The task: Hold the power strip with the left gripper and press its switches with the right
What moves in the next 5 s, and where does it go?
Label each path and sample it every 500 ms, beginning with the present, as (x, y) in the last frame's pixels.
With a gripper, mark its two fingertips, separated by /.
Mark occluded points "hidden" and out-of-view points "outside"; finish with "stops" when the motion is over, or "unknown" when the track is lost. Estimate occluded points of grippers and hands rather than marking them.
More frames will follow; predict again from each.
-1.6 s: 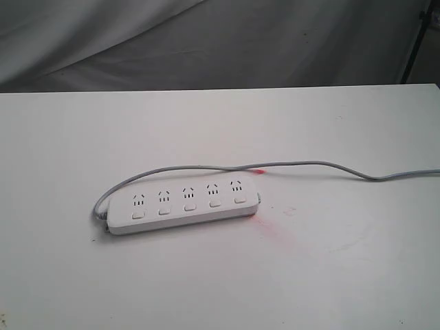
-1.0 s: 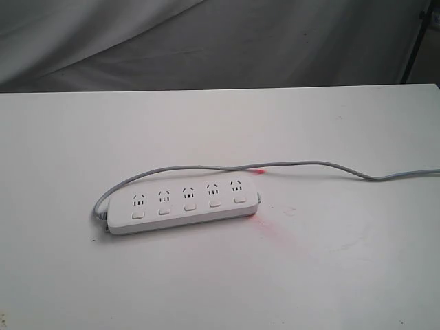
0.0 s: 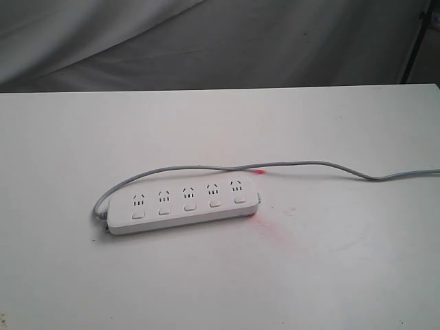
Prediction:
left gripper: outside outside (57, 122)/(55, 115) (81, 159)/(79, 151) (89, 170)/(86, 149) (94, 188)/(89, 142) (100, 209)/(99, 161) (112, 225)/(112, 178) (119, 229)/(118, 183) (121, 231)/(120, 186) (123, 232)/(121, 189)

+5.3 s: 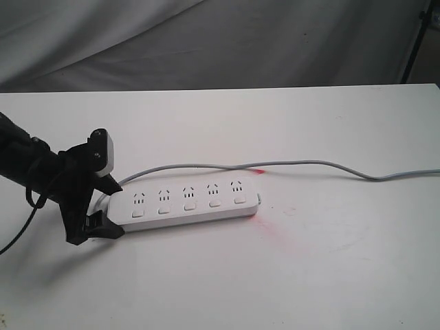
right gripper: outside outside outside outside outside outside outside (273, 211)/(277, 204) (224, 201)/(228, 194) (147, 169)/(151, 163) (142, 182)/(146, 176)

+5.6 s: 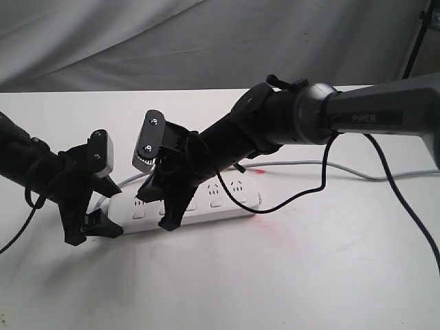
right gripper: (137, 197)/(140, 191) (135, 201)/(140, 186) (126, 195)/(130, 189) (126, 199)/(129, 195) (128, 204)/(131, 200) (130, 209)/(132, 205) (126, 214)/(128, 210) stops

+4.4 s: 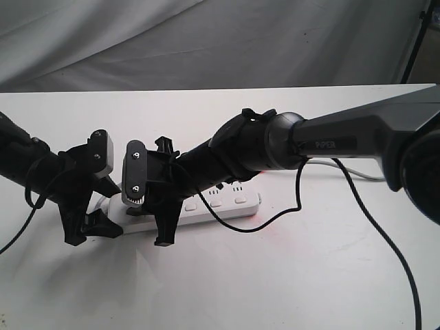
right gripper: (126, 213)/(129, 209) (126, 213)/(129, 210) (132, 204)/(134, 200) (137, 194)/(139, 190) (143, 188)/(145, 184) (151, 196)/(153, 192) (156, 204)/(158, 200) (156, 207)/(158, 203) (155, 210)/(158, 205) stops

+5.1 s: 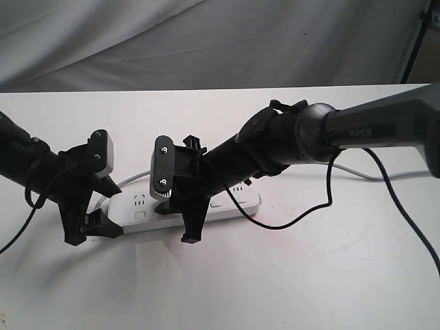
right gripper: (155, 211)/(157, 207) (159, 190)/(161, 186) (179, 195)/(181, 190) (180, 199)/(183, 195) (181, 204)/(184, 199) (181, 204)/(184, 199) (178, 207)/(181, 203) (177, 208)/(180, 204) (179, 207)/(182, 203) (187, 203)/(189, 198) (204, 192)/(207, 188)

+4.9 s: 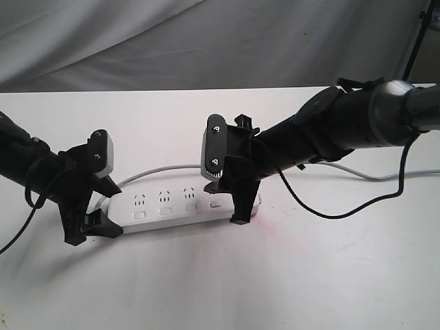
right gripper: (203, 190)/(206, 186) (205, 198)/(208, 194) (207, 204)/(209, 199) (205, 204)/(207, 200) (202, 202)/(205, 198) (202, 201)/(204, 198) (210, 199)/(212, 195) (218, 196)/(221, 192) (227, 190)/(230, 186) (230, 193)/(233, 189) (231, 195)/(234, 190)

